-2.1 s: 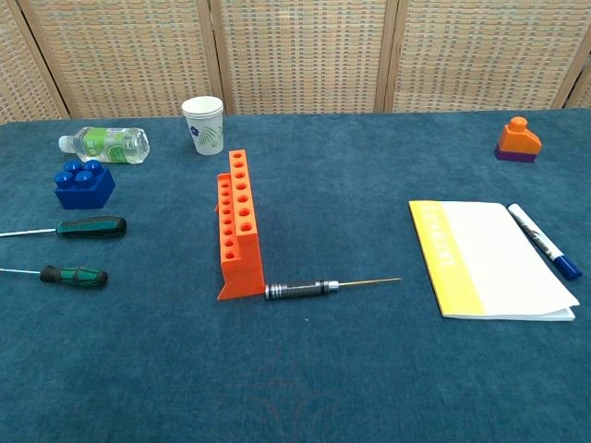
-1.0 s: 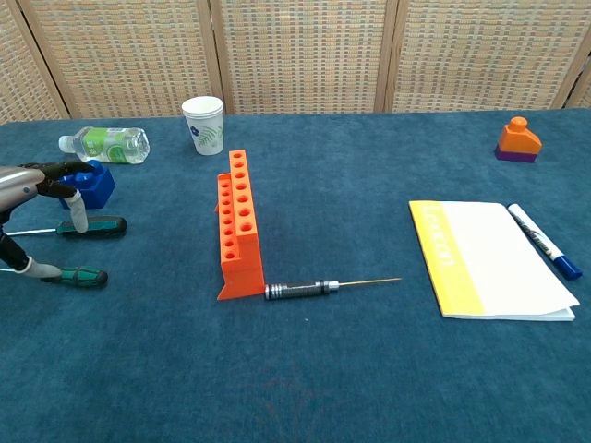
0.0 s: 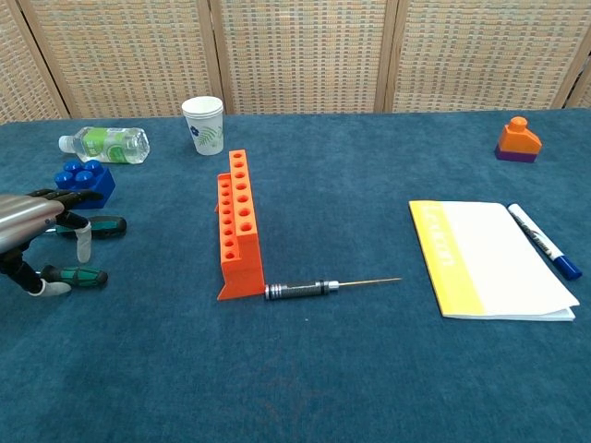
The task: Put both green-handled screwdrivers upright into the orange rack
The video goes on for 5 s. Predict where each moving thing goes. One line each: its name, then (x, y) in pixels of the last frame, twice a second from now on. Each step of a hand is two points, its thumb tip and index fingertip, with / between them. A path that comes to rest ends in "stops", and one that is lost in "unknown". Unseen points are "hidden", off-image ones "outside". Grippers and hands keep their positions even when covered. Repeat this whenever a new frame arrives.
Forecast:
green screwdriver with contoured handle: (61, 275) (61, 271) (67, 221) (113, 122) (191, 84) (231, 100) (236, 114) (239, 121) (245, 144) (245, 166) (240, 179)
five-fingered robot hand: (69, 287)/(84, 260) (73, 284)/(80, 260) (78, 233)/(79, 204) (116, 114)/(105, 72) (192, 64)/(173, 15) (235, 84)/(217, 36) (242, 100)/(226, 53) (245, 107)/(229, 61) (253, 132)/(239, 88) (253, 157)/(240, 114) (246, 174)/(234, 131)

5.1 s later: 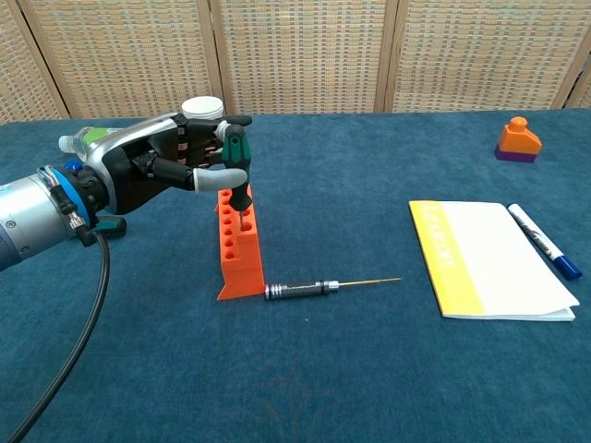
green screwdriver with contoured handle: (239, 182) (236, 185) (241, 196) (244, 206) stops
green screwdriver with straight handle: (72, 228) (72, 228) (72, 228) (72, 228) (72, 228) (72, 228) (72, 228) (72, 228) (72, 228) (70, 226) (77, 204)
five-fingered robot hand: (245, 177)/(233, 135) (240, 181)/(228, 138) (234, 167)/(244, 137) (193, 118)/(219, 65) (117, 137)/(141, 74) (79, 201)/(95, 156) (81, 221)/(93, 191) (88, 227)/(98, 202) (97, 237)/(107, 211) (103, 237)/(111, 213) (102, 212)/(107, 188)

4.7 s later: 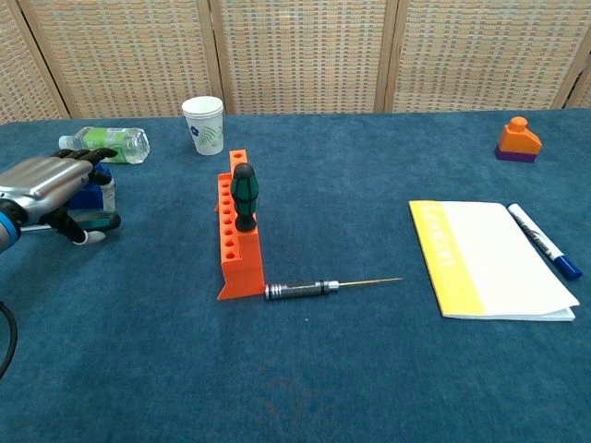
green screwdriver with straight handle: (68, 224) (81, 184) (88, 129) (109, 92) (175, 63) (203, 64) (210, 68) (215, 73) (219, 81) (225, 99) (232, 130)
five-fingered robot hand: (104, 235)/(110, 212) (96, 187)/(101, 164) (78, 120)/(84, 99) (92, 68)/(97, 46) (154, 10)/(155, 0) (191, 12)/(189, 0) (201, 20)/(200, 0) (210, 27)/(207, 0) (215, 36)/(212, 6) (222, 59)/(220, 30) (231, 96)/(230, 69)

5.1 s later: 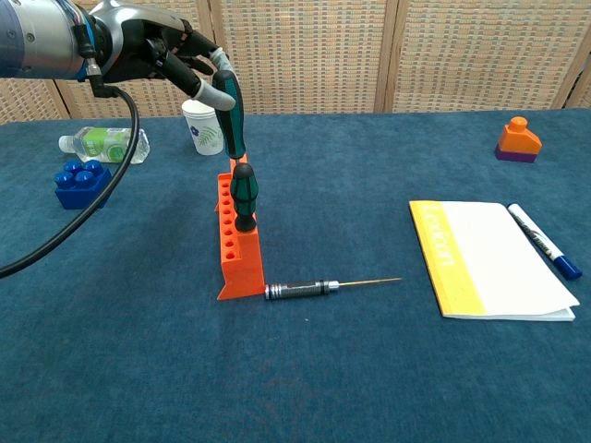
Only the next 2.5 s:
green screwdriver with straight handle: (234, 137) (233, 151) (235, 157) stops
five-fingered robot hand: (233, 104)/(232, 78) (232, 121)/(235, 100) (235, 128)/(238, 106) (229, 111)/(246, 82) (217, 107)/(235, 32) (196, 95)/(225, 6)

